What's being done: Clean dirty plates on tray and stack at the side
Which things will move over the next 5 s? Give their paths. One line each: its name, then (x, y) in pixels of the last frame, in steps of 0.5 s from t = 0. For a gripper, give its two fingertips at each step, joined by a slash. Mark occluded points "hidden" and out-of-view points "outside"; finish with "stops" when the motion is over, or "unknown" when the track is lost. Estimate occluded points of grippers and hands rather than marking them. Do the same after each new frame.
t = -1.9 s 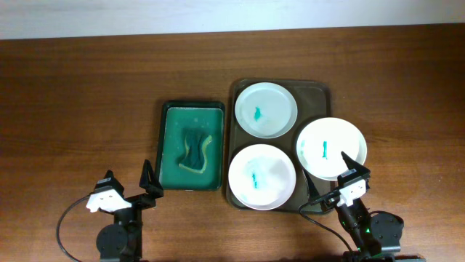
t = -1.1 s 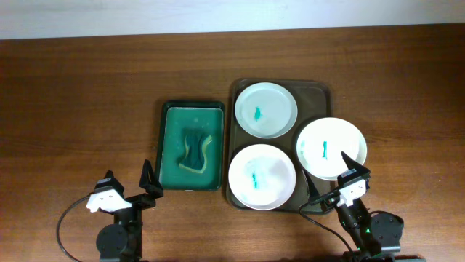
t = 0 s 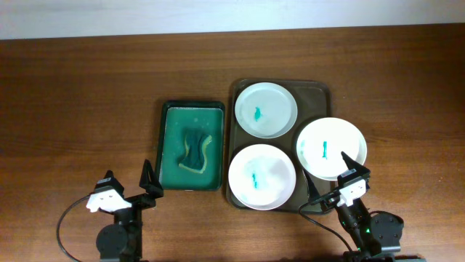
green and yellow sponge: (195, 151) (195, 151) (195, 152) (194, 153) (196, 154) (197, 155) (197, 144) (204, 131) (233, 145) (262, 159) (270, 167)
pinkish white plate: (262, 177) (262, 177) (262, 177) (262, 177) (262, 177) (262, 177) (262, 177) (262, 176) (265, 170) (268, 164) (269, 164)
robot's left gripper: (112, 171)/(146, 161) (116, 161)/(152, 157) (112, 131)/(152, 121) (182, 145)/(203, 144) (194, 144)/(201, 144) (189, 165)/(199, 165) (196, 142)/(196, 142) (197, 139)/(197, 139) (227, 135)/(227, 135) (259, 168)/(259, 168) (270, 175)/(270, 175)
robot's right gripper: (306, 169)/(341, 153) (302, 171)/(337, 152) (307, 150)/(340, 136) (294, 146)/(316, 139) (300, 148)/(312, 144) (307, 161)/(317, 161) (309, 166)/(316, 167) (291, 175)/(296, 175) (297, 168)/(297, 168) stops

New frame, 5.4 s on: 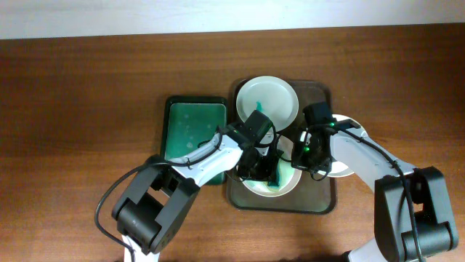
green and yellow sponge: (276, 173) (267, 173) (256, 167) (243, 161) (221, 157) (200, 154) (201, 152) stops
pinkish white plate: (270, 164) (268, 163) (267, 160) (269, 157) (279, 154) (288, 150) (284, 144) (280, 139) (278, 136) (279, 134) (284, 130)
robot's left gripper: (274, 180)/(274, 180) (242, 166)/(242, 166) (281, 177)/(281, 177) (241, 161)/(241, 161) (205, 145)/(205, 145) (187, 147)/(210, 145) (149, 135)/(188, 126) stops
robot's right gripper: (299, 166)/(299, 166) (296, 166)/(297, 166) (299, 166)/(299, 167) (297, 166)/(297, 166) (295, 162)/(295, 162) (324, 150)/(324, 150) (314, 141)/(315, 141) (308, 140)/(308, 140) (308, 140)/(309, 140) (308, 140)/(309, 139) (305, 133)/(306, 133)

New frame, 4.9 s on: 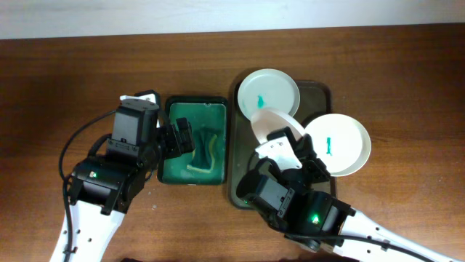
green and yellow sponge: (203, 151) (203, 151) (203, 151) (203, 151) (203, 151) (203, 151) (202, 151) (198, 151) (199, 153) (231, 159) (262, 165)
pinkish white plate: (279, 132) (304, 122) (374, 125) (398, 146) stops
white plate: (336, 145) (335, 145) (335, 145) (335, 145) (325, 146) (296, 159) (279, 167) (279, 167) (279, 167) (276, 166) (273, 164)
robot's left gripper: (149, 135)/(188, 126) (149, 135)/(188, 126) (149, 135)/(188, 127) (149, 135)/(188, 126) (149, 135)/(188, 127) (151, 136)/(190, 127) (194, 146)/(211, 146) (188, 150)/(209, 150) (201, 151)/(201, 151) (274, 158)/(274, 158) (263, 164)/(263, 164)
robot's right gripper: (307, 136)/(307, 136) (343, 121)/(343, 121) (427, 168)/(428, 170) (373, 138)/(387, 145) (355, 156)/(355, 156) (310, 163)/(315, 164) (310, 153)/(320, 153) (310, 155)/(320, 156) (313, 152)/(325, 154) (306, 164)/(310, 165) (304, 165)/(304, 165)

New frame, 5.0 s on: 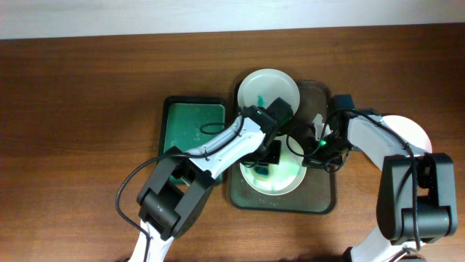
green and yellow sponge: (262, 165) (241, 152) (220, 138) (207, 142) (196, 150) (190, 154) stops
white plate: (273, 164) (274, 161) (275, 157) (284, 150) (294, 142) (301, 136) (302, 135) (320, 137) (364, 141) (399, 145) (399, 145)
robot's left gripper: (263, 164)/(263, 164) (274, 156)/(274, 156) (236, 146)/(236, 146) (181, 146)/(202, 144) (170, 132)/(207, 127) stops
robot's right gripper: (304, 165)/(304, 165) (306, 165)/(306, 165) (304, 157)/(305, 157) (332, 146)/(333, 146) (325, 142)/(325, 142) (325, 136)/(325, 136) (325, 136)/(326, 136) (325, 136)/(326, 136) (357, 138)/(358, 138) (413, 161)/(421, 173) (298, 93)/(313, 90)

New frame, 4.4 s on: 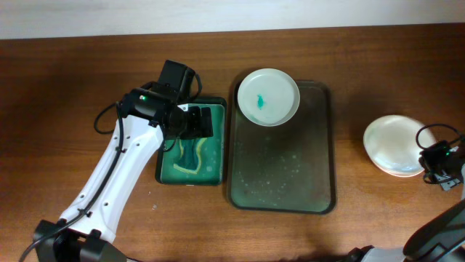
green and yellow sponge: (190, 154) (190, 154) (190, 155) (189, 156) (189, 156) (189, 156) (189, 156) (262, 150) (259, 149) (233, 135) (198, 148)
pale blue-grey plate: (268, 98) (268, 98) (270, 105) (273, 125) (277, 145) (277, 145) (277, 145) (277, 145) (274, 146) (273, 146) (288, 143)
robot's left gripper: (170, 132)/(207, 127) (170, 132)/(207, 127) (170, 132)/(207, 128) (170, 132)/(207, 127) (185, 141)/(205, 139) (180, 156)/(202, 155) (192, 152)/(192, 152) (271, 133)/(271, 133) (255, 144)/(255, 144) (249, 126)/(249, 126) (196, 141)/(196, 141)
robot's right gripper: (420, 164)/(425, 171) (314, 94)/(329, 93) (298, 101)/(299, 101) (309, 147)/(309, 147) (307, 142)/(322, 144) (308, 147)/(326, 149) (305, 145)/(318, 147) (305, 147)/(305, 147) (303, 149)/(303, 149) (302, 151)/(303, 151) (317, 147)/(317, 147)

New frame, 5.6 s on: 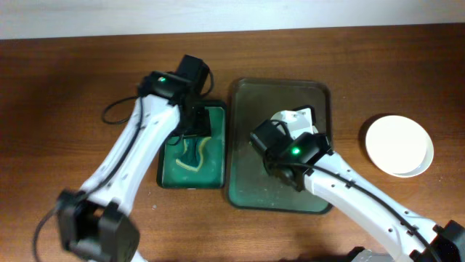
pale blue-grey plate: (293, 138) (291, 143) (289, 141) (297, 140) (368, 143) (401, 145) stops
robot's left gripper: (172, 136)/(203, 133) (161, 127)/(201, 122) (161, 127)/(201, 122) (161, 127)/(201, 122) (161, 127)/(201, 122) (161, 127)/(201, 121) (161, 127)/(201, 122) (161, 127)/(201, 122) (161, 127)/(201, 122) (134, 90)/(180, 82) (112, 153)/(151, 150)
robot's right gripper: (321, 141)/(321, 141) (314, 143)/(314, 143) (311, 143)/(312, 143) (313, 142)/(313, 142) (413, 138)/(414, 138) (370, 114)/(392, 129) (339, 145)/(385, 131) (314, 169)/(351, 157) (313, 165)/(350, 153) stops

